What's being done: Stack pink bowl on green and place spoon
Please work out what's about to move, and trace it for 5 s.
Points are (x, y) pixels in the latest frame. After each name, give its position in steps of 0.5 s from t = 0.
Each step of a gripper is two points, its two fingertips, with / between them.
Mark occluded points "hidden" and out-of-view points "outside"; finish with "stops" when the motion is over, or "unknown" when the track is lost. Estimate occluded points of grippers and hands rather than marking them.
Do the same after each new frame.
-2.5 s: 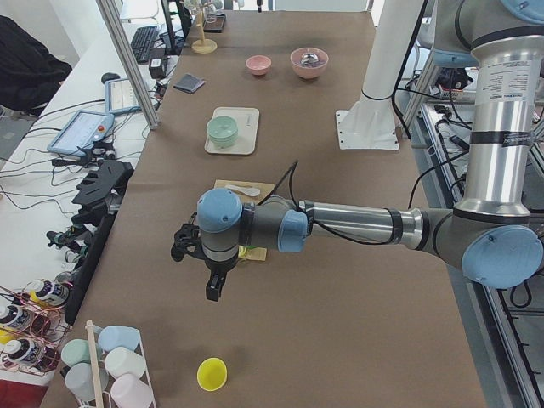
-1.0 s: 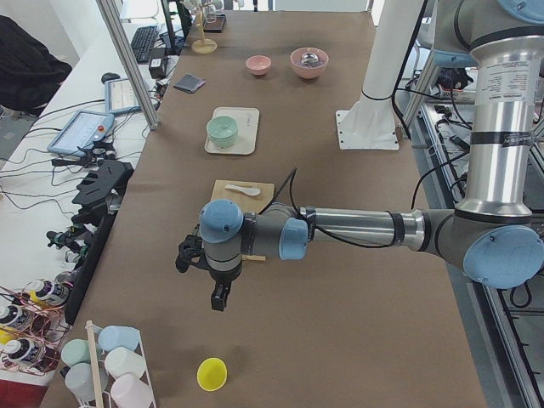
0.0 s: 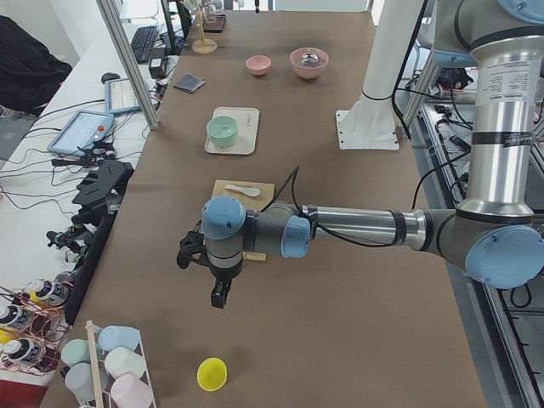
small pink bowl: (258, 65) (258, 65) (258, 65) (258, 65) (258, 65) (258, 65) (258, 65) (258, 65) (256, 65) (251, 65) (247, 65)
robot's left gripper: (222, 301)/(233, 270) (221, 298)/(231, 267) (217, 291)/(227, 260) (209, 261)/(219, 233) (207, 211)/(216, 187) (217, 182)/(222, 161) (218, 177)/(223, 156) (218, 178)/(224, 156) (219, 178)/(224, 156) (227, 170)/(232, 151) (226, 181)/(234, 165)
robot's right gripper: (258, 11)/(259, 4) (258, 11)/(258, 4) (255, 10)/(256, 3) (252, 10)/(253, 3) (245, 18)/(246, 11) (247, 44)/(249, 36) (252, 58)/(254, 51) (255, 60)/(257, 55) (257, 60)/(257, 59) (254, 59)/(254, 59) (250, 59)/(250, 59)

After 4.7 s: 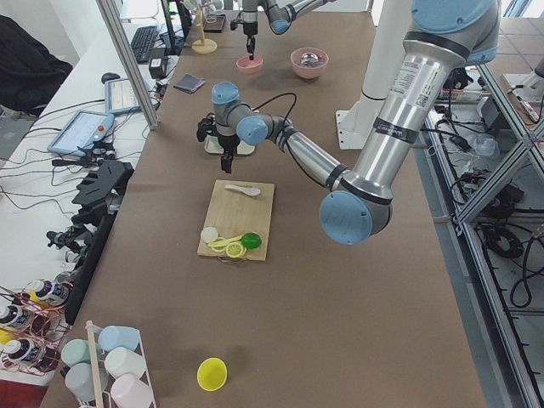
small pink bowl: (249, 65) (246, 65) (244, 65) (244, 65) (243, 65) (243, 65) (243, 65) (243, 65) (243, 65) (236, 76) (228, 88)
robot's left gripper: (228, 172)/(234, 154) (225, 185)/(233, 169) (226, 195)/(234, 179) (228, 195)/(236, 181) (232, 195)/(238, 182) (233, 194)/(239, 183) (235, 194)/(240, 184) (237, 192)/(239, 187) (238, 188)/(240, 185) (233, 182)/(235, 179) (229, 182)/(231, 178)
robot's right gripper: (252, 59)/(253, 59) (249, 59)/(249, 59) (247, 59)/(247, 59) (247, 59)/(247, 59) (247, 59)/(247, 59) (247, 59)/(247, 59) (247, 59)/(247, 59) (247, 59)/(247, 59) (246, 59)/(246, 59) (237, 58)/(237, 58) (228, 71)/(228, 71)

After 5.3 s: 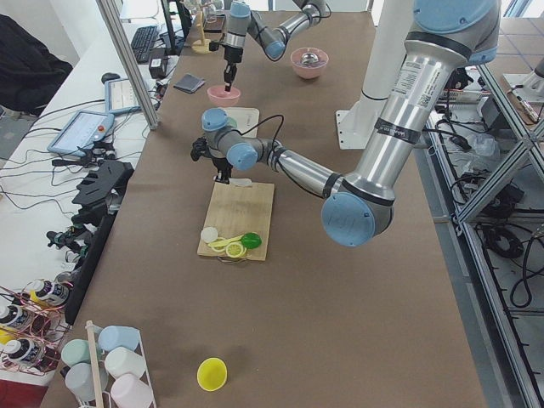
small pink bowl: (224, 95) (223, 106) (222, 114) (222, 118) (222, 122) stops
white spoon: (235, 181) (234, 183) (232, 183) (231, 181) (229, 175) (224, 147) (220, 122) (217, 109) (215, 108) (215, 120) (216, 133)
robot's left gripper: (227, 183)/(228, 180) (226, 186)/(227, 183) (225, 186)/(227, 183) (225, 186)/(227, 183) (223, 178)/(224, 175) (215, 150)/(217, 146) (215, 125)/(216, 122) (212, 112)/(214, 109) (208, 114)/(210, 111) (205, 119)/(209, 110) (200, 137)/(207, 119)
robot's right gripper: (227, 90)/(227, 90) (225, 106)/(225, 106) (225, 108)/(225, 107) (221, 110)/(224, 108) (218, 105)/(225, 102) (220, 82)/(227, 80) (222, 72)/(228, 70) (222, 72)/(228, 69) (222, 72)/(228, 69) (222, 72)/(228, 69) (221, 57)/(227, 54)

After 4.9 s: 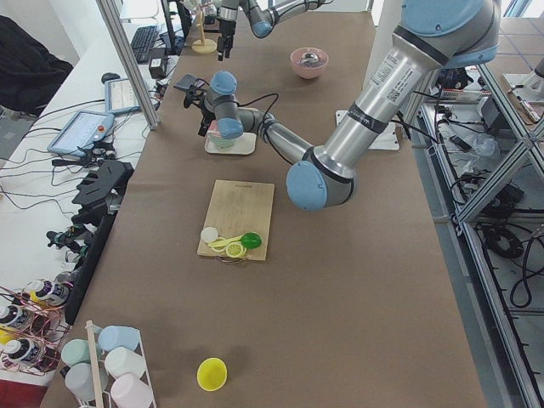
robot's left gripper: (201, 133)/(208, 115) (190, 165)/(197, 144) (184, 216)/(193, 192) (193, 265)/(201, 240) (207, 287)/(213, 258) (219, 299)/(226, 269) (221, 297)/(228, 267) stops
robot's right gripper: (221, 61)/(227, 58) (232, 40)/(235, 34) (247, 23)/(248, 16) (258, 7)/outside stops

